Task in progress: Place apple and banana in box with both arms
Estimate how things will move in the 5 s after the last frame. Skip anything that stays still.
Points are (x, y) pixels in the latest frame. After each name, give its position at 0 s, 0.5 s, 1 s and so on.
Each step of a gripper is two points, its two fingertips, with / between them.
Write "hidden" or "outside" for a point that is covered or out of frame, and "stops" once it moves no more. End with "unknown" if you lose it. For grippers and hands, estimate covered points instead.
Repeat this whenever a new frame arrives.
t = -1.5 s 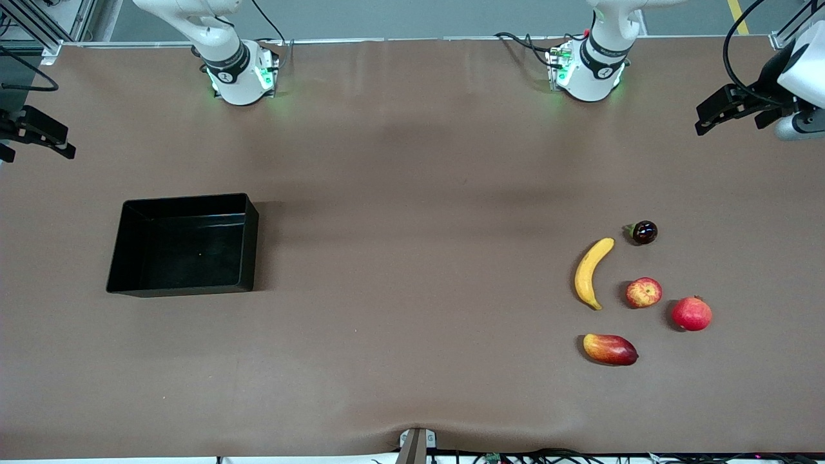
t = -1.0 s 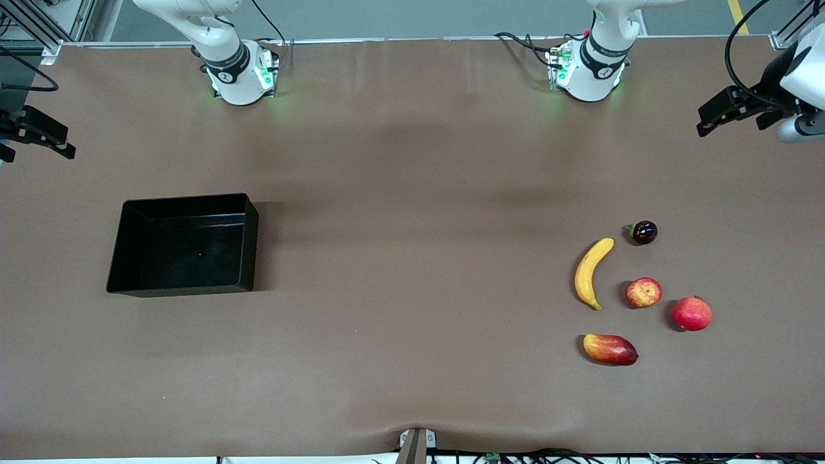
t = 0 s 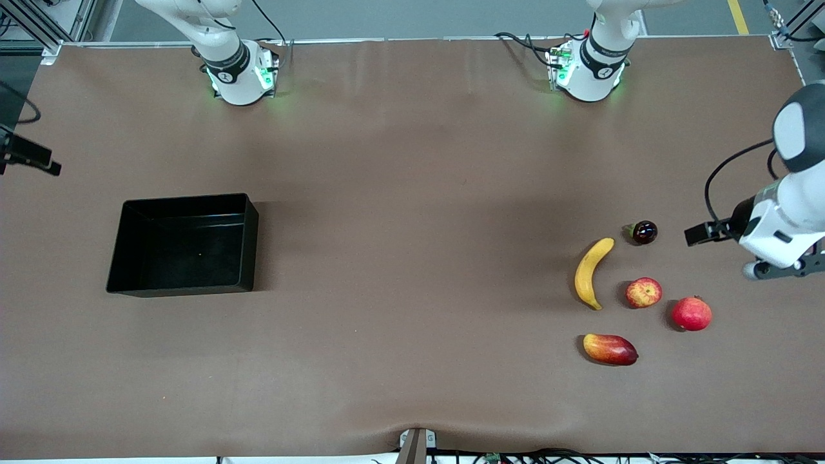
black box: (183, 245) (183, 245) (183, 245) (184, 244) (189, 240) (194, 237) (255, 228) (325, 220) (383, 216) (441, 212) (446, 213)
red-yellow apple: (643, 293) (643, 293) (643, 293) (643, 293) (643, 293) (643, 293) (643, 293) (644, 289) (647, 280) (649, 270) (606, 256)
robot's left gripper: (689, 241)/(736, 234) (667, 273)/(709, 266) (648, 291)/(684, 281) (638, 295)/(672, 285) (638, 296)/(671, 286) (633, 297)/(665, 287) (631, 298)/(661, 288) (636, 302)/(662, 294) (649, 292)/(678, 284) (640, 276)/(671, 268) (612, 264)/(644, 257)
robot's right gripper: (5, 169)/(57, 170) (35, 223)/(79, 223) (77, 258)/(112, 255) (110, 258)/(128, 256) (121, 255)/(123, 255) (127, 248)/(129, 248) (187, 244)/(189, 244) (264, 240)/(266, 239) (337, 228)/(339, 228) (383, 215)/(385, 215) (366, 221)/(387, 223)

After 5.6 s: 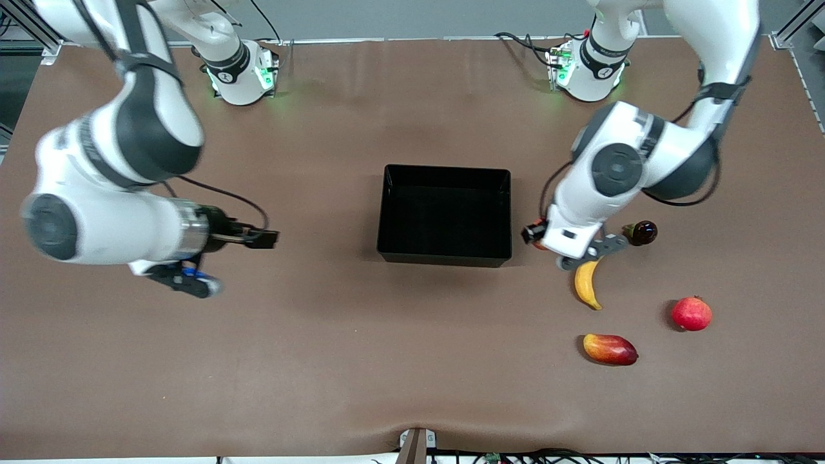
red-yellow apple: (544, 236) (487, 218) (476, 210) hidden hidden hidden (476, 208) stops
robot's left gripper: (533, 239)/(562, 227) (477, 219)/(503, 206) (465, 214)/(490, 204) (462, 215)/(486, 204) (459, 218)/(489, 205) (465, 222)/(497, 208) (516, 248)/(552, 236) (575, 257)/(612, 255) (595, 266)/(627, 275) (581, 266)/(612, 277) (582, 265)/(596, 272)
robot's right gripper: (236, 224)/(275, 236) (111, 203)/(157, 213) (46, 153)/(100, 163) (49, 142)/(104, 142) (25, 148)/(81, 146) (11, 152)/(69, 147) stops

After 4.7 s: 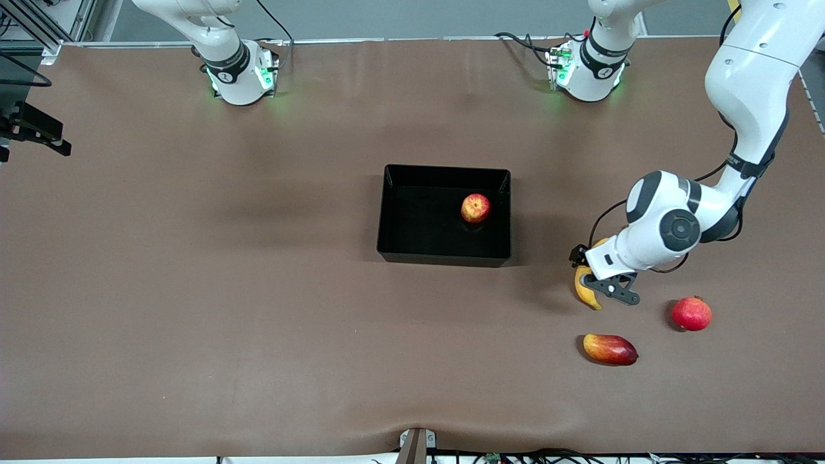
yellow banana: (590, 272) (592, 275) (584, 264) (559, 250) (501, 229) (456, 215) (442, 215) (432, 220) (425, 223) (423, 224) hidden
robot's left gripper: (575, 265)/(603, 276) (582, 265)/(594, 271) (579, 261)/(592, 266) (542, 241)/(557, 243) (480, 225)/(495, 225) (437, 211)/(451, 210) (423, 214)/(436, 212) (415, 222)/(429, 221) (407, 226)/(420, 226) (403, 229)/(424, 228) (436, 240)/(477, 233)

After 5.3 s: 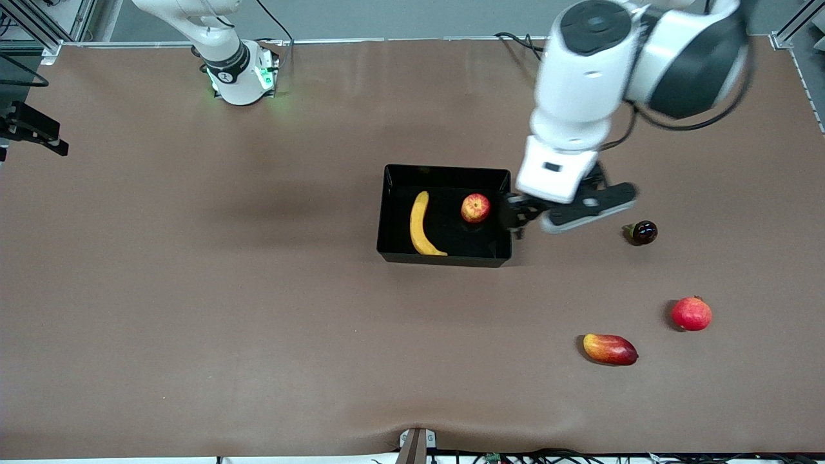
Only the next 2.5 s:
robot's left gripper: (517, 236)/(564, 220) (592, 232)/(640, 212) (674, 200)/(726, 184) (700, 144)/(755, 136) (709, 123)/(764, 120) unknown

